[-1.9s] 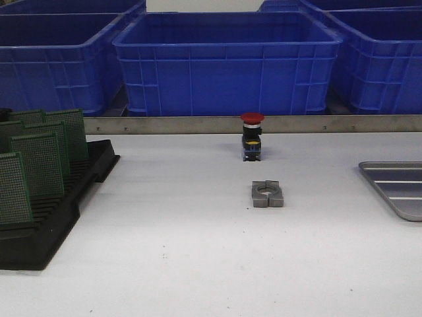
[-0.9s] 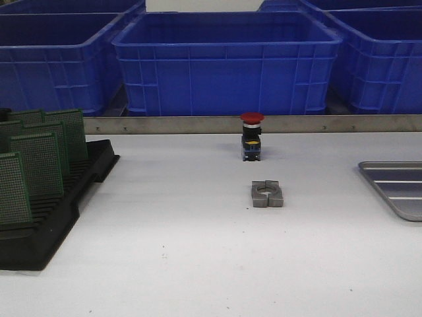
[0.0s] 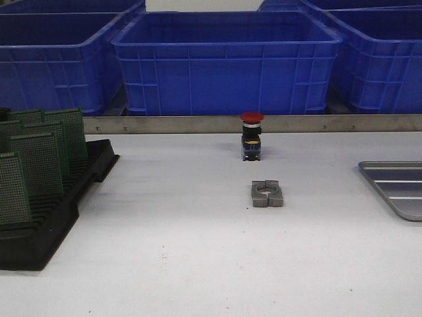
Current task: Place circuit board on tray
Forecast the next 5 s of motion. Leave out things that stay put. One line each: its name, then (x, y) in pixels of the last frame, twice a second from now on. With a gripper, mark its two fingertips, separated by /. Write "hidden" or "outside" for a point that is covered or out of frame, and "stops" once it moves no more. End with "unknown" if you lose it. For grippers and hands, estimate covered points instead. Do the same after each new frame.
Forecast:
green perforated circuit board: (1, 190) (1, 190) (1, 180) (77, 120) (154, 82) (193, 79) (218, 77) (218, 77) (218, 77) (218, 77) (278, 101)
robot's left gripper: outside (17, 155)/(2, 181) (1, 191)/outside (83, 93)/(83, 94) (194, 57)/(194, 57) (210, 57)/(210, 56) (210, 57)/(210, 56) (210, 57)/(210, 56) (210, 57)/(210, 56) (210, 57)/(210, 56) (206, 62)/(205, 59)
robot's right gripper: outside outside outside outside outside outside outside outside (302, 52)/(323, 46) (235, 93)/(243, 90) (235, 98)/(236, 98)

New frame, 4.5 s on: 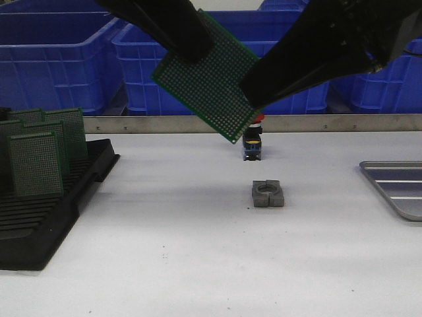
green perforated circuit board: (218, 77) (279, 102) (341, 126) (403, 150) (411, 172) (418, 194) stops
green perforated circuit board: (36, 165) (36, 165) (36, 165) (36, 165) (36, 165) (36, 165) (35, 164) (45, 145) (121, 115) (141, 116) (149, 117)
robot's left gripper: (210, 57)/(210, 56) (205, 62)/(205, 60) (189, 61)/(189, 70) (189, 61)/(189, 70) (138, 76)/(135, 91) (48, 103)/(42, 121) (61, 153)/(55, 171) (63, 129)/(62, 129) (149, 98)/(149, 98) (163, 97)/(163, 97) (167, 95)/(167, 95)
robot's right gripper: (235, 94)/(243, 91) (236, 98)/(236, 98) (356, 130)/(357, 130) outside (408, 151)/outside (408, 151)/outside (408, 152)/outside (405, 154)/outside (352, 145)/(391, 151) (259, 139)/(275, 124) (178, 142)/(201, 122)

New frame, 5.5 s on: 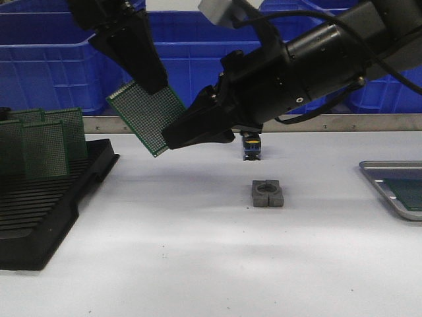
green perforated circuit board: (150, 116) (155, 108) (228, 133) (348, 133) (409, 165) (406, 182) stops
robot's left gripper: (167, 95)/(167, 95) (169, 89)/(166, 101) (168, 70)/(167, 82) (168, 69)/(167, 81) (169, 68)/(168, 81) (167, 66)/(168, 76) (112, 58)/(112, 58) outside outside outside outside
robot's right gripper: (162, 142)/(172, 136) (164, 139)/(165, 139) (231, 160)/(232, 161) (381, 151)/(382, 151) outside outside outside outside outside outside outside

